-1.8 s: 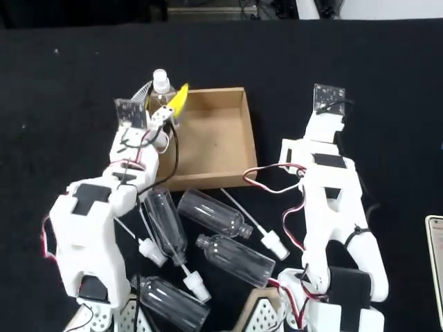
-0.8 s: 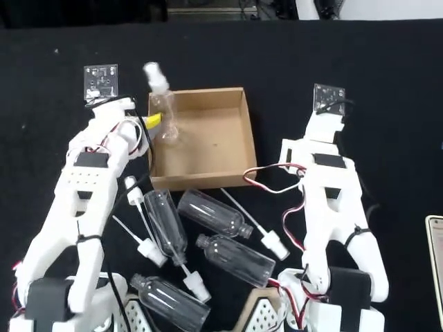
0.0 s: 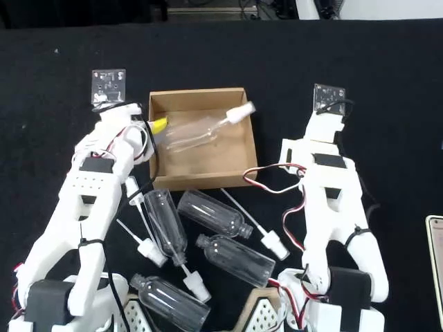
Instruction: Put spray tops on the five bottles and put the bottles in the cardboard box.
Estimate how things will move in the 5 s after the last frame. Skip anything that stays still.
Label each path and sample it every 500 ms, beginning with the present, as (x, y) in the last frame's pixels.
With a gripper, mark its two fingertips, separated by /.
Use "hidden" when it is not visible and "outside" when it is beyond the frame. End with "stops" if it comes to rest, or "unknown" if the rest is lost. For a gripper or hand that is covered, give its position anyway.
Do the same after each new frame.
clear plastic bottle: (192, 133) (188, 134) (186, 136) (184, 137) (182, 139) (184, 143) (183, 144) (179, 135) (176, 122) (171, 126) (106, 119)
white spray top: (229, 118) (225, 120) (222, 122) (220, 124) (218, 126) (218, 128) (216, 129) (212, 122) (228, 107) (244, 112) (248, 118)
cardboard box: (203, 139) (203, 139) (199, 140) (194, 142) (191, 142) stops
left gripper: (132, 113)/(167, 119) (141, 123)/(166, 134) (149, 124)/(172, 140) (157, 126)/(177, 145) (164, 127)/(182, 150) (168, 128)/(184, 150) (171, 130)/(186, 151) (173, 124)/(187, 146) (171, 113)/(187, 138) (163, 116)/(184, 139) (93, 118)/(125, 128)
right gripper: (309, 140)/(317, 142) (309, 140)/(317, 142) (311, 140)/(318, 142) (312, 140)/(319, 142) (313, 140)/(320, 142) (313, 140)/(320, 142) (313, 140)/(320, 142) (313, 140)/(320, 142) (313, 140)/(320, 142) (317, 140)/(324, 142) (320, 140)/(328, 142)

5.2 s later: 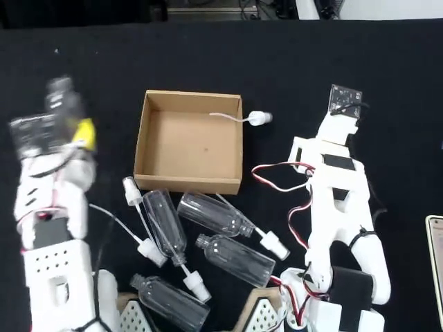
clear plastic bottle: (65, 111) (33, 130) (40, 155) stops
white spray top: (248, 118) (248, 118) (248, 118) (248, 118) (255, 115) (297, 109) (345, 144) hidden (341, 162) stops
left gripper: (50, 116)/(87, 119) (24, 140)/(55, 133) (30, 160)/(60, 152) stops
right gripper: (320, 140)/(328, 142) (316, 133)/(324, 133) (273, 142)/(281, 136) (253, 130)/(267, 112) (262, 124)/(271, 113) (300, 128)/(313, 124) (338, 158)/(354, 159) (316, 137)/(336, 135) (248, 120)/(267, 115) (237, 128)/(254, 122) (235, 129)/(245, 120)

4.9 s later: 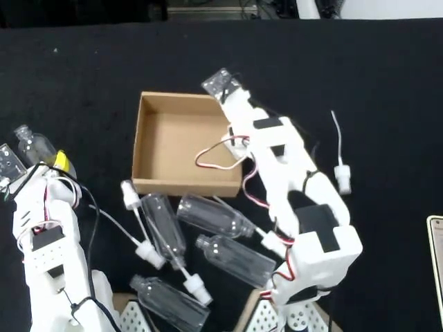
white spray top: (341, 162) (341, 162) (341, 162) (341, 162) (348, 163) hidden hidden hidden hidden (355, 177) hidden
right gripper: (235, 129)/(246, 119) (235, 129)/(243, 122) (242, 122)/(258, 113) (309, 160)/(328, 154) (340, 177)/(357, 176) (363, 181)/(376, 185) (346, 174)/(362, 167) (344, 185)/(356, 173) (347, 184)/(360, 176) (350, 176)/(363, 174) (345, 179)/(354, 169)

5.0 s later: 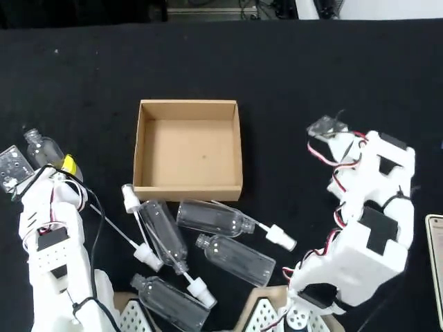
clear plastic bottle: (50, 158) (50, 158) (16, 157) hidden hidden hidden hidden hidden hidden hidden hidden
white spray top: hidden (370, 190) (304, 173) (285, 167) (278, 165) (278, 165) (278, 165) (278, 165) (278, 165) (278, 165) (283, 154)
left gripper: (39, 163)/(69, 154) (39, 163)/(69, 154) (6, 166)/(35, 153) (0, 172)/(16, 155) (0, 180)/(0, 158) (0, 188)/(0, 165) (0, 196)/(0, 172) (0, 202)/(0, 178) (0, 203)/(0, 179) (0, 204)/(0, 180) (0, 195)/(0, 172)
right gripper: (345, 179)/(354, 169) (357, 165)/(369, 158) (299, 133)/(315, 131) (280, 137)/(298, 137) (271, 150)/(290, 151) (271, 150)/(290, 151) (271, 150)/(290, 151) (271, 150)/(290, 151) (271, 150)/(290, 151) (271, 150)/(290, 151) (276, 138)/(297, 139)

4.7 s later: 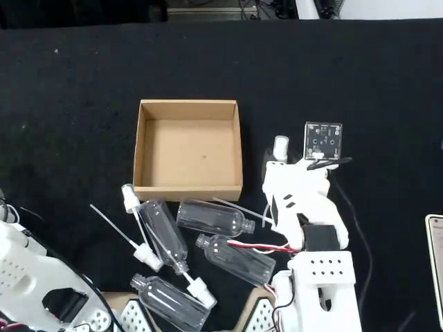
clear plastic bottle: hidden hidden hidden (72, 140) (129, 143) (152, 146) stops
white spray top: (278, 165) (286, 147) (285, 129) (246, 109) (210, 95) (195, 82) (195, 78) (192, 78) (190, 78) (174, 98) (155, 124)
left gripper: (0, 204)/(0, 180) (0, 189)/(0, 166) (9, 167)/(15, 149) (53, 122)/(93, 116) (114, 123)/(153, 127) (140, 125)/(177, 133) (143, 127)/(181, 134) stops
right gripper: (271, 150)/(290, 151) (279, 129)/(301, 131) (277, 110)/(302, 110) (230, 97)/(262, 87) (191, 84)/(228, 72) (176, 68)/(214, 58) (176, 64)/(215, 55) (174, 65)/(212, 55) (171, 65)/(208, 56) (152, 83)/(186, 68) (129, 105)/(158, 83)

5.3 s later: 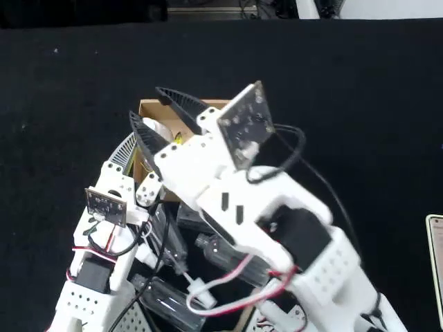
clear plastic bottle: (155, 147) (145, 142) (142, 135) (154, 118) (153, 115) (153, 116) (154, 116) (159, 115) stops
white spray top: (153, 131) (139, 127) (136, 119) (153, 94) (152, 90) (152, 92) (153, 92) stops
left gripper: (143, 127)/(181, 134) (128, 123)/(169, 126) (125, 116)/(163, 118) (141, 96)/(175, 100) (141, 92)/(172, 95) (142, 94)/(172, 98) (142, 95)/(175, 100) (143, 98)/(186, 107) (140, 105)/(184, 113) (132, 133)/(175, 144) (123, 173)/(165, 187)
right gripper: (130, 111)/(156, 87) (204, 120)/(219, 110) (246, 127)/(254, 124) (241, 129)/(249, 128) (234, 132)/(242, 130) (233, 132)/(240, 130) (233, 132)/(240, 130) (233, 132)/(240, 130) (233, 132)/(240, 130) (233, 133)/(240, 131) (244, 132)/(251, 130)

